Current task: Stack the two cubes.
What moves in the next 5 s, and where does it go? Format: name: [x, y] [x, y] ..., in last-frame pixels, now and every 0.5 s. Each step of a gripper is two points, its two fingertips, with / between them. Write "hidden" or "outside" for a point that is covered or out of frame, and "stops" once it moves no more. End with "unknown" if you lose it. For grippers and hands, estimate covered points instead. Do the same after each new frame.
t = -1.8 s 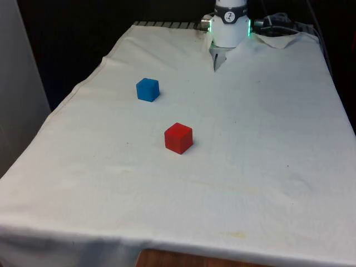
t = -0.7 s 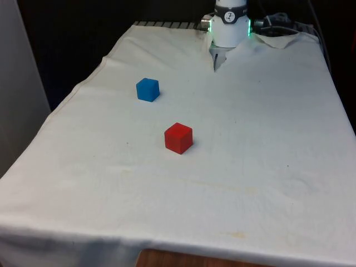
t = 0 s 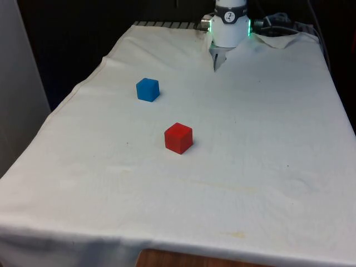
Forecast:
black robot gripper: [177, 8]/[212, 8] [166, 20]/[201, 21] [157, 31]/[191, 33] [148, 41]/[182, 44] [141, 48]/[173, 53] [135, 54]/[165, 60] [133, 61]/[161, 68] [133, 68]/[161, 75] [133, 72]/[161, 80] [134, 77]/[161, 85] [134, 80]/[160, 88]

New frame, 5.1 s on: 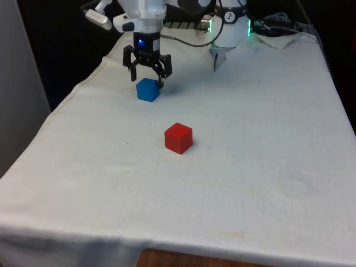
blue cube: [148, 90] [148, 90] [148, 90] [148, 90] [146, 86] [145, 81] [147, 78] [149, 76] [154, 75] [159, 79] [167, 87]
black robot gripper: [133, 81]/[160, 88] [133, 83]/[160, 90] [134, 86]/[161, 93] [140, 88]/[155, 95] [138, 83]/[155, 91] [136, 78]/[154, 85] [138, 76]/[156, 82] [139, 74]/[159, 80] [143, 74]/[164, 79] [148, 78]/[171, 83] [155, 85]/[179, 92]

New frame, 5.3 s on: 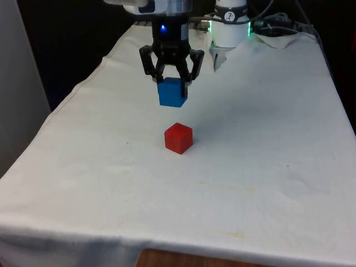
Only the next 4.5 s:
blue cube: [172, 92] [178, 101] [182, 109] [182, 115] [181, 119] [181, 122] stops
black robot gripper: [160, 91]/[184, 97] [165, 100]/[190, 106] [170, 108]/[194, 114] [170, 115]/[194, 121] [169, 119]/[193, 124] [169, 122]/[192, 127] [165, 114]/[196, 120] [161, 106]/[200, 112] [160, 90]/[201, 95] [160, 77]/[201, 81]

